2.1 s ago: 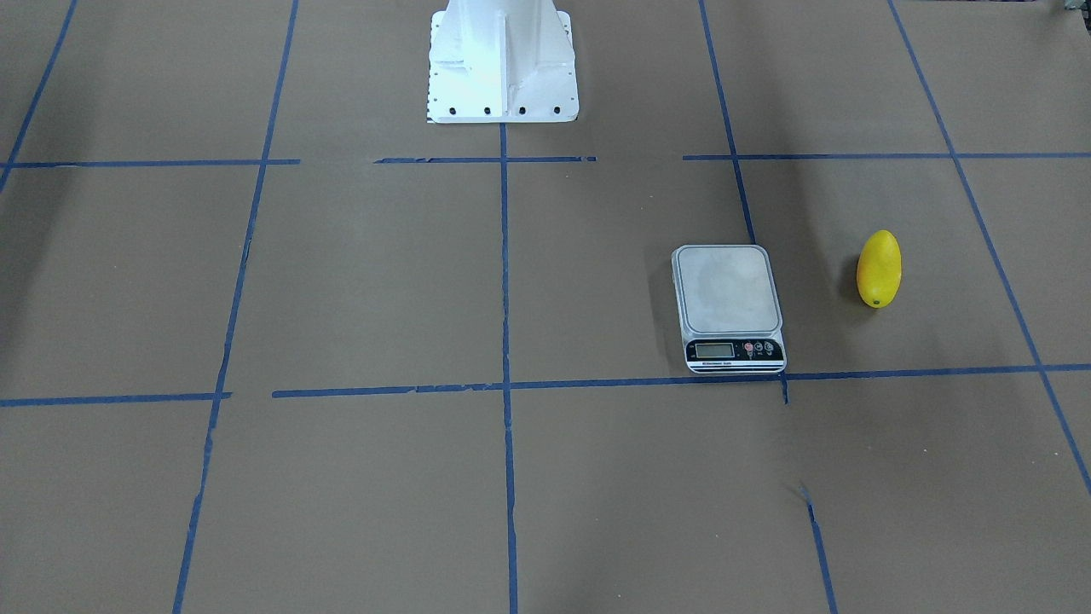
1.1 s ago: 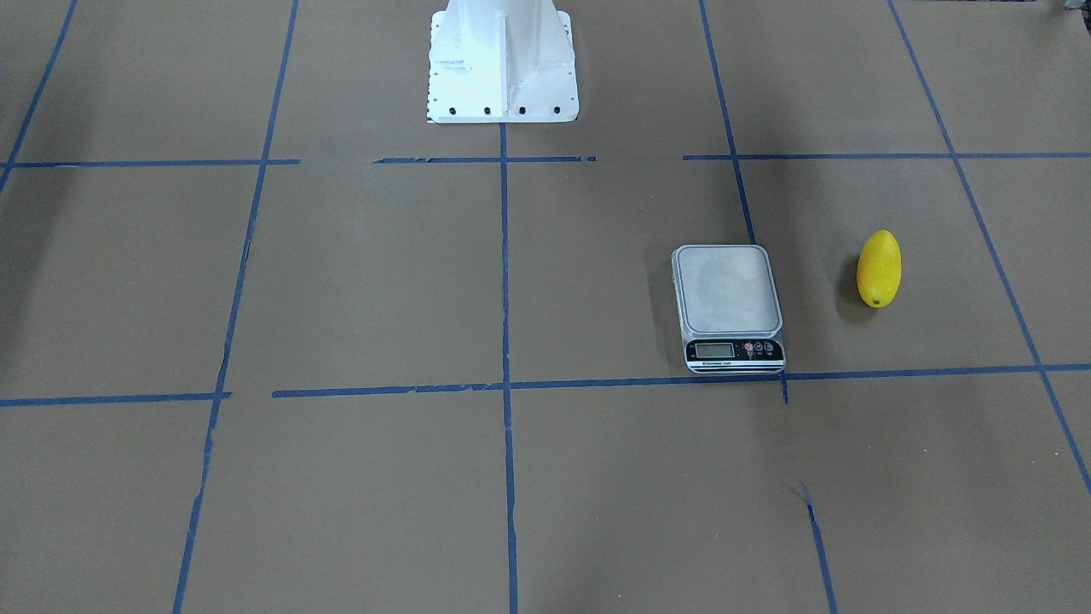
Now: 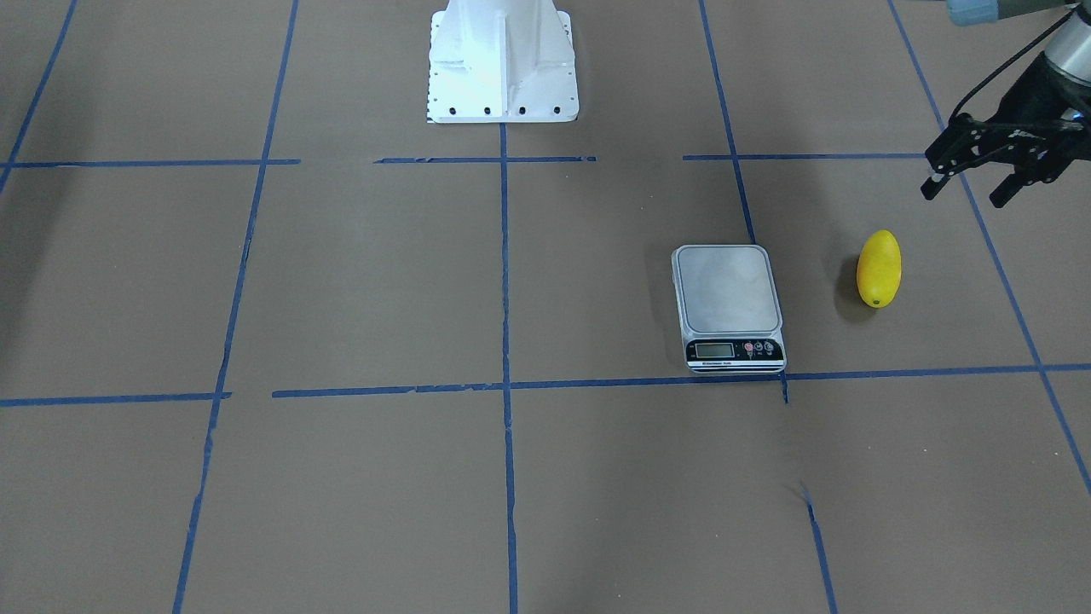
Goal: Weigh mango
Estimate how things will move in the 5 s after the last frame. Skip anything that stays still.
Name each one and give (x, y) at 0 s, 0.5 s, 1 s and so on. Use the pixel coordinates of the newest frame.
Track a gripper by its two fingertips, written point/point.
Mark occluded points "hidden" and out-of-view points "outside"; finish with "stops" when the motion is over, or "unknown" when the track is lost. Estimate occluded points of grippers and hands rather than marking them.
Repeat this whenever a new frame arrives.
yellow mango: (878, 268) (878, 268) (878, 268) (878, 268) (878, 268) (891, 258) (922, 236) (954, 215) (909, 224) (850, 243) (776, 285)
robot's left gripper: (994, 205)/(929, 197) (931, 233)/(869, 225) (921, 265)/(860, 257) (909, 273)/(852, 264) (899, 274)/(844, 266) (898, 278)/(845, 270) (896, 263)/(860, 256) (960, 230)/(921, 222) (991, 222)/(944, 218) (854, 246)/(809, 244) (777, 294)/(736, 292)

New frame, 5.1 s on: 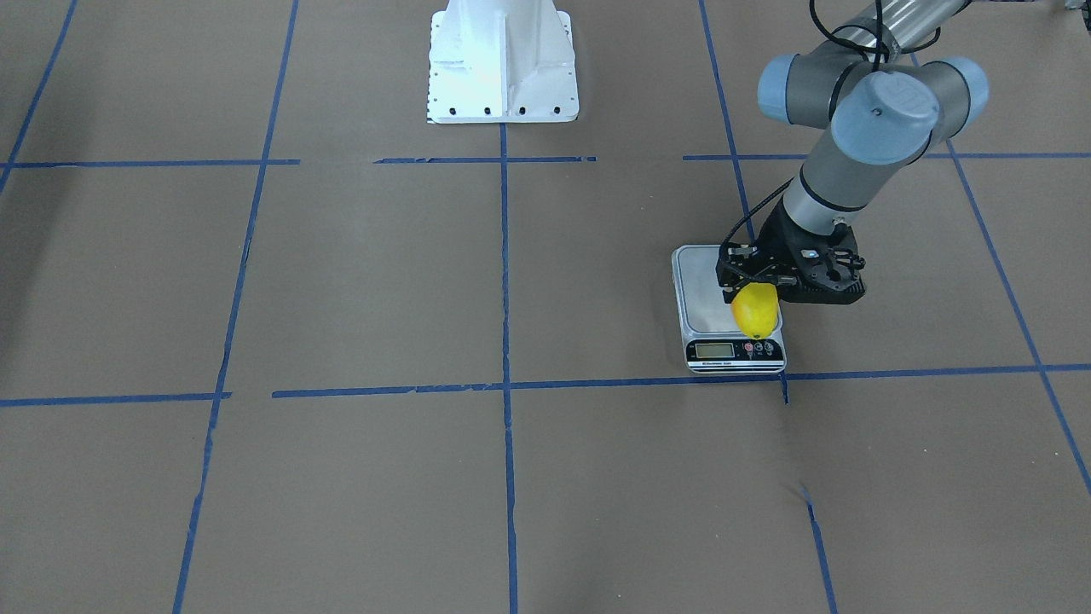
robot's left gripper: (768, 301)/(728, 299) (765, 308)/(727, 306) (780, 302)/(721, 298) (820, 276)/(755, 268) (980, 258)/(901, 251) outside/(1074, 264) outside outside outside outside outside

